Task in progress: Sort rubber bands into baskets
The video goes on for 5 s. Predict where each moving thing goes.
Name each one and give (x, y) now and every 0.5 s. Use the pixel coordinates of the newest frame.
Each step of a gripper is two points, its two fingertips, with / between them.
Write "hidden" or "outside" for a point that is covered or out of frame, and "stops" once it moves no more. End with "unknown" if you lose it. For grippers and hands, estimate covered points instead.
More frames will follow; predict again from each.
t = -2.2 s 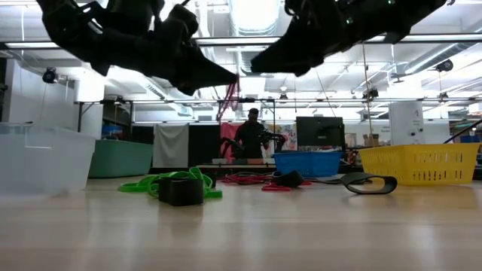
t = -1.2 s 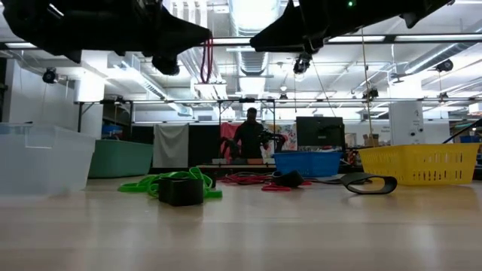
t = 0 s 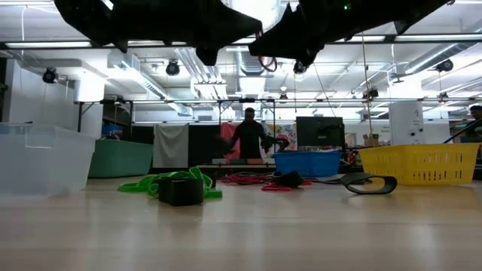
thin red rubber band: (265, 53) (297, 80) (383, 104) (398, 120) hidden hidden hidden hidden hidden hidden hidden
robot's left gripper: (259, 27)/(259, 26) (241, 68)/(243, 64) (226, 81)/(229, 80) (225, 82)/(228, 81) (221, 89)/(224, 88) (239, 107)/(240, 105) (243, 158)/(244, 160) (244, 176)/(243, 181) (234, 169)/(232, 173) (240, 171)/(237, 175) (241, 175)/(240, 177)
robot's right gripper: (250, 51)/(250, 52) (292, 91)/(292, 91) (379, 111)/(380, 111) (394, 124)/(396, 123) (361, 122)/(370, 119) (302, 99)/(308, 100) (302, 96)/(307, 98) (302, 96)/(307, 97) (304, 98)/(310, 99) (305, 99)/(311, 100) (308, 100)/(313, 101)

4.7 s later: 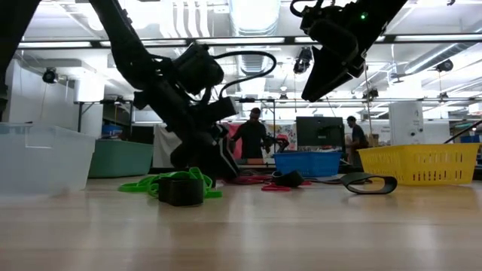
thin black rubber band: (245, 178) (247, 171) (252, 150) (246, 90) (237, 86) (223, 98) (217, 111) (212, 123) (200, 157) (196, 175) (196, 175)
thin red rubber band: (242, 178) (243, 177) (246, 169) (246, 139) (230, 130) (217, 138) (215, 150) (213, 155) (208, 166) (205, 173) (204, 172)
robot's left gripper: (239, 176)/(237, 181) (242, 174)/(242, 174) (249, 135)/(249, 135) (244, 71)/(244, 71) (230, 71)/(230, 71) (218, 92)/(218, 92) (220, 94)/(220, 94) (216, 109)/(216, 109) (206, 121)/(206, 121) (198, 131)/(196, 129) (184, 162)/(182, 164)
robot's right gripper: (305, 98)/(311, 99) (317, 99)/(321, 99) (305, 78)/(309, 80) (310, 90)/(314, 91) (309, 90)/(314, 90) (311, 93)/(315, 94) (283, 75)/(289, 77) (274, 81)/(279, 83) (272, 100)/(276, 104) (273, 108)/(276, 112) (272, 105)/(275, 110)

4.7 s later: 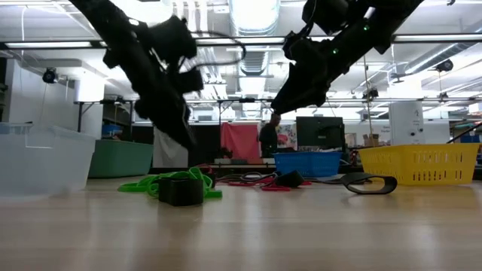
thin black rubber band: (196, 175) (196, 175) (196, 175) (200, 149) (210, 106) (221, 95) (227, 85) (226, 84) (231, 78) (229, 75) (226, 80)
thin red rubber band: (204, 172) (204, 172) (204, 172) (206, 159) (211, 141) (222, 137) (225, 131) (218, 132) (226, 130) (227, 129) (242, 138)
robot's left gripper: (193, 151)/(191, 152) (182, 161)/(180, 163) (183, 183)/(182, 185) (193, 154)/(193, 154) (221, 61)/(221, 61) (212, 86)/(212, 86) (228, 57)/(228, 57) (230, 56)/(230, 56) (235, 41)/(235, 41) (236, 38)/(236, 38) (225, 46)/(225, 46)
robot's right gripper: (272, 107)/(276, 111) (272, 105)/(275, 110) (273, 105)/(276, 110) (275, 108)/(277, 113) (274, 108)/(277, 113) (275, 110)/(278, 114) (273, 108)/(276, 112) (262, 103)/(266, 108) (237, 124)/(241, 124) (226, 129)/(234, 128) (238, 146)/(239, 146)

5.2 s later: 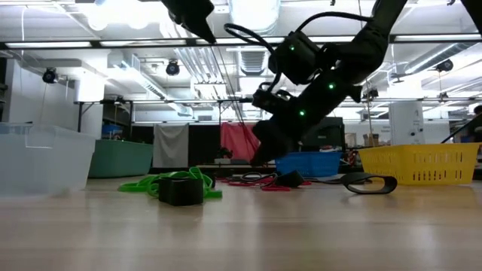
thin black rubber band: (225, 82) (217, 82) (203, 77) (206, 71) (139, 81) (71, 91) (20, 104) (32, 122) hidden hidden hidden
thin red rubber band: (248, 142) (240, 133) (210, 138) (226, 174) stops
robot's left gripper: (211, 42)/(211, 42) (204, 47)/(204, 47) (200, 51)/(200, 51) (205, 49)/(205, 49) (145, 30)/(145, 30) (45, 39)/(45, 39) outside outside (79, 99)/(77, 96) (145, 49)/(143, 49) (165, 71)/(161, 69)
robot's right gripper: (253, 166)/(253, 166) (241, 152)/(242, 152) (243, 119)/(252, 120) (236, 119)/(246, 118) (241, 127)/(251, 125) (240, 125)/(250, 124) (229, 99)/(239, 95) (231, 99)/(241, 96) (231, 110)/(240, 111) (222, 97)/(225, 105) (213, 148)/(219, 153)

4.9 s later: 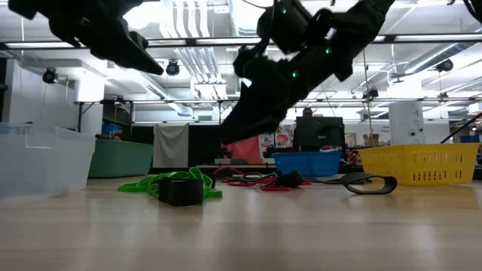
wide black rubber band: (205, 180) (205, 180) (206, 174) (200, 96) (197, 79) (196, 78) (175, 93) (142, 119) (121, 134) hidden hidden
robot's left gripper: (160, 71)/(157, 70) (172, 65)/(169, 63) (179, 81)/(178, 80) (180, 87)/(178, 85) (192, 76)/(191, 75) (192, 77)/(192, 77) (179, 87)/(179, 87) (126, 122)/(126, 122) (116, 132)/(120, 134) (123, 129)/(131, 132) (178, 109)/(176, 107)
robot's right gripper: (218, 137)/(223, 143) (196, 185)/(203, 183) (202, 175)/(202, 175) (198, 96)/(198, 96) (194, 80)/(194, 80) (194, 81)/(194, 81) (211, 83)/(220, 85) (218, 96)/(228, 98) (218, 99)/(229, 101) (224, 108)/(234, 110) (244, 133)/(255, 133)

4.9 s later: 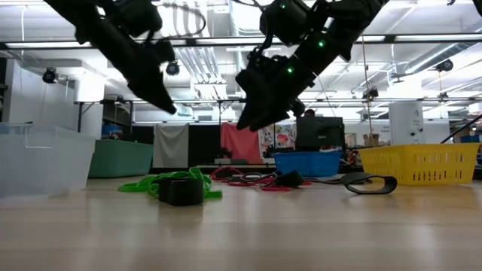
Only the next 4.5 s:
robot's left gripper: (174, 112)/(175, 110) (186, 103)/(185, 102) (192, 100)/(192, 98) (197, 102)/(196, 101) (209, 93)/(209, 94) stops
robot's right gripper: (240, 128)/(251, 129) (266, 153)/(270, 149) (249, 142)/(254, 139) (249, 148)/(255, 146) (244, 166)/(251, 163) (247, 180)/(251, 177) (245, 163)/(245, 163) (250, 158)/(250, 158) (250, 178)/(254, 175) (253, 178)/(253, 177)

